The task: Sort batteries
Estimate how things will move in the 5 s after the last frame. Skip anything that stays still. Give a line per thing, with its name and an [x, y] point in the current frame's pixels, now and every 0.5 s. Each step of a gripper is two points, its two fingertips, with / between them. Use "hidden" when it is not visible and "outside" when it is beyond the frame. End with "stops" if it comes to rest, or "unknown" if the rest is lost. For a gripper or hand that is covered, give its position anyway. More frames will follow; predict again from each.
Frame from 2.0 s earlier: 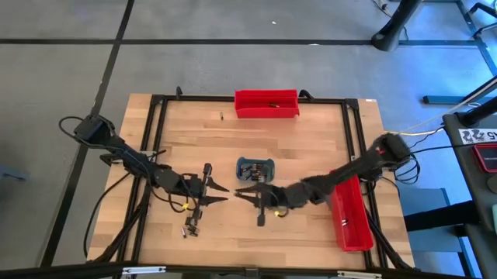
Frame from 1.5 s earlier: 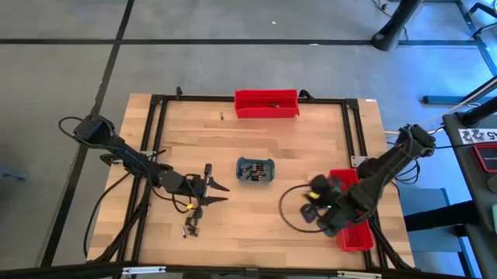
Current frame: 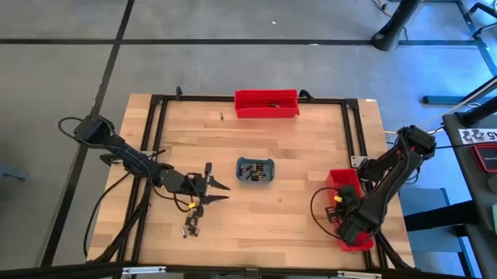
robot's left gripper: [231, 189]/[230, 196] [221, 131]/[225, 134] [217, 114]/[225, 116] [216, 114]/[223, 117] [214, 122]/[214, 123] [207, 131]/[207, 131] [189, 114]/[195, 120] [198, 117]/[201, 120] [207, 123]/[207, 124] [225, 153]/[225, 153] [216, 190]/[216, 190]
robot's right gripper: [345, 209]/[351, 207] [323, 191]/[329, 187] [299, 193]/[305, 185] [297, 197]/[302, 189] [296, 199]/[301, 192] [292, 208]/[296, 200] [291, 208]/[296, 201] [291, 208]/[296, 201] [288, 203]/[293, 195] [272, 200]/[276, 193] [251, 205]/[253, 196]

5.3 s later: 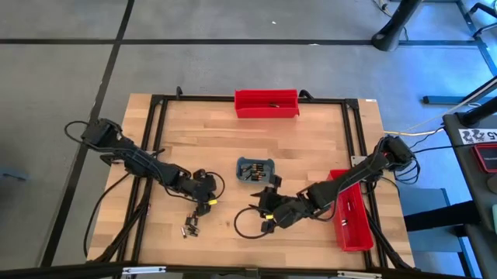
black and copper battery: hidden [256, 267] [256, 267] [256, 267] [256, 267] [256, 267] [257, 267] [256, 267] [256, 267] [250, 267] [244, 267]
robot's right gripper: [249, 205]/[251, 196] [259, 222]/[260, 213] [269, 250]/[267, 242] [256, 263]/[255, 260] [257, 270]/[257, 270] [261, 260]/[261, 260] [265, 277]/[265, 277] [262, 267]/[262, 266] [264, 271]/[264, 271] [260, 265]/[260, 265] [255, 243]/[255, 243]

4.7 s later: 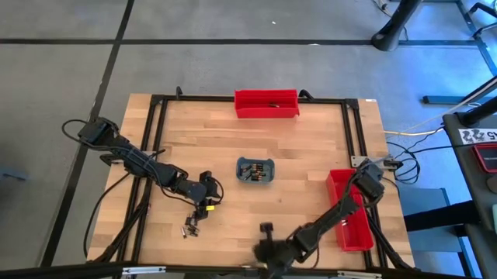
robot's left gripper: [221, 198]/[221, 203] [220, 201]/[219, 206] [215, 247]/[215, 247] [227, 271]/[227, 271] [244, 259]/[244, 260] [243, 259]/[242, 259] [246, 261]/[246, 261] [244, 263]/[244, 263] [243, 263]/[243, 263] [241, 258]/[241, 258] [239, 259]/[239, 259]
robot's right gripper: [254, 253]/[254, 253] [256, 252]/[256, 252] [256, 257]/[256, 257] [242, 247]/[242, 247] [253, 274]/[253, 274] [260, 277]/[260, 277] outside [258, 272]/[258, 272] [258, 265]/[258, 265] [264, 243]/[264, 243] [265, 261]/[265, 261]

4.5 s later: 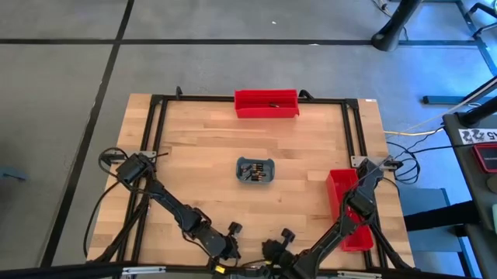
robot's right gripper: [264, 243]/[264, 243] [265, 261]/[265, 261] [265, 266]/[265, 266] [262, 268]/[262, 268] [259, 262]/[259, 262] [264, 253]/[264, 253] [261, 265]/[261, 265] [266, 258]/[266, 258] [259, 271]/[259, 271] [261, 266]/[261, 266] [269, 250]/[269, 250]

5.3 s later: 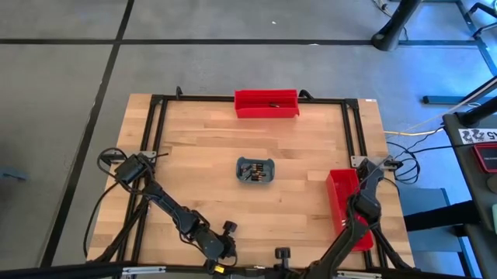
black and copper battery: [259, 267] [258, 267] hidden [259, 259] [258, 254] [265, 240] [274, 231] stops
robot's right gripper: [269, 272]/[269, 271] [263, 268]/[263, 257] [266, 249]/[267, 239] [260, 266]/[263, 254] [260, 260]/[264, 251] [266, 245]/[266, 244] [274, 234]/[276, 230] [284, 229]/[296, 221] [286, 226]/[298, 217] [278, 231]/[288, 223] [275, 234]/[284, 227]

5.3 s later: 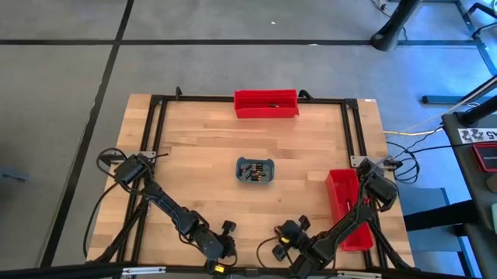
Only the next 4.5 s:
black and copper battery: [277, 231] [281, 230] [280, 226] hidden hidden hidden hidden hidden hidden [342, 205]
robot's left gripper: [237, 253]/[236, 253] [237, 253]/[236, 253] [236, 253]/[236, 253] [236, 254]/[236, 254] [235, 255]/[235, 255] [235, 255]/[235, 255] [235, 255]/[235, 255] [238, 265]/[238, 265] [216, 226]/[216, 226] [199, 170]/[199, 170]
robot's right gripper: [277, 231]/[281, 228] [285, 230]/[286, 229] [279, 228]/[280, 227] [307, 212]/[308, 211] [351, 202]/[353, 202] [343, 197]/[345, 197] [341, 200]/[345, 199] [336, 196]/[342, 194] [288, 207]/[292, 201] [224, 230]/[225, 219]

